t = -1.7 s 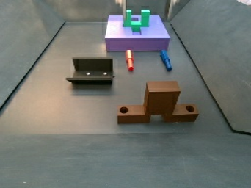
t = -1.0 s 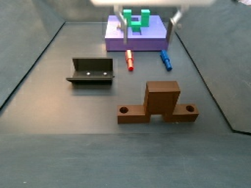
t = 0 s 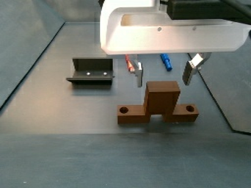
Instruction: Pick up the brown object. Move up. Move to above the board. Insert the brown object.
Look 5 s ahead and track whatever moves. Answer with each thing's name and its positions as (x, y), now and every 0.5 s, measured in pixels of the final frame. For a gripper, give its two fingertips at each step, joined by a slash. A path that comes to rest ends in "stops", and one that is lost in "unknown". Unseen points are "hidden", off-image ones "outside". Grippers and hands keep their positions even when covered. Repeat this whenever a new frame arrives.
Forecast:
brown T-shaped block with two holes: (159, 104) (159, 104) (159, 104) (160, 104) (159, 104) (159, 104) (159, 98) (166, 69) (173, 19) (167, 5) hidden
gripper: (139, 83)/(183, 82) (140, 90)/(181, 90) (141, 97)/(180, 96) (151, 98)/(169, 97) (150, 98)/(168, 98) (149, 98)/(168, 98) (148, 93)/(166, 93) (150, 68)/(172, 68) outside outside outside

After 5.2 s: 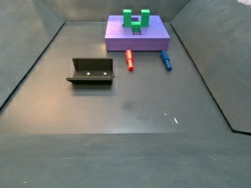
brown T-shaped block with two holes: hidden hidden hidden hidden (138, 4) (136, 5) (135, 4) (136, 5) (137, 9) (137, 14) (137, 16)
gripper: outside outside outside outside outside outside outside outside outside (136, 1)/(137, 3) (136, 4)/(136, 7)

